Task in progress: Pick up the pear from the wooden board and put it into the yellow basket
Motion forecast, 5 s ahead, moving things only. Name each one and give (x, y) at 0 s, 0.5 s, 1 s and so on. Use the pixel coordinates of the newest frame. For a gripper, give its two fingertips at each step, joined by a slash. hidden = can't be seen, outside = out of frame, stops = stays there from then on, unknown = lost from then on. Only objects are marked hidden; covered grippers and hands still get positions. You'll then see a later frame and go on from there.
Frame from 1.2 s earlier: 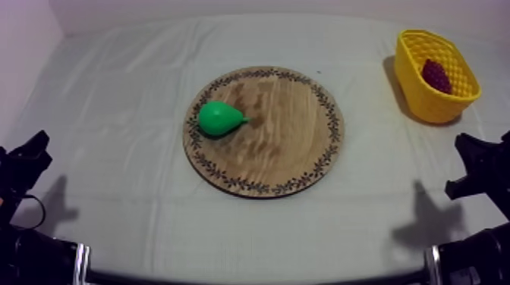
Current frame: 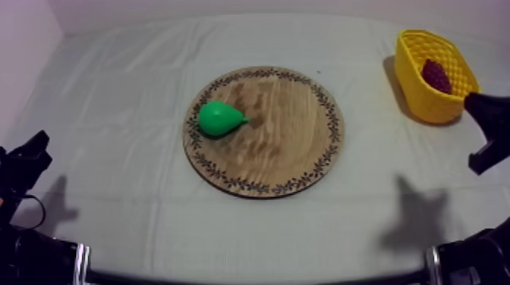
green plastic pear: (220, 119) (220, 119) (220, 119) (220, 119) (220, 119) (220, 119) (220, 119) (220, 119) (222, 112) (233, 82) (282, 26)
robot's right gripper: (471, 102)/(472, 101) (429, 13)/(429, 13) outside (227, 30)/(227, 29) (218, 66)/(219, 62) (223, 97)/(228, 56) (218, 115)/(224, 65) (213, 131)/(222, 85) (218, 129)/(226, 95) (222, 103)/(230, 72) (269, 25)/outside

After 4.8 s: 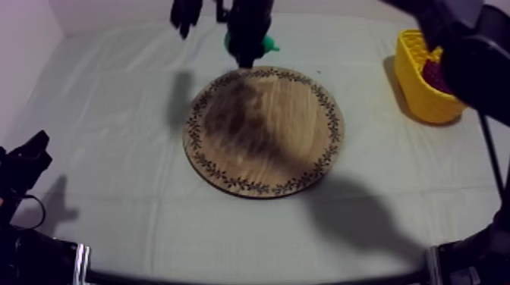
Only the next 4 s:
green plastic pear: (248, 44) (332, 0) (417, 16) (449, 57) (434, 88) stops
robot's right gripper: (243, 59)/(253, 28) outside (414, 1)/outside (431, 60)/(458, 55) (424, 59)/(459, 55) (452, 29)/(485, 28) (464, 67)/(491, 59) (460, 128)/(471, 123) (462, 137)/(464, 137)

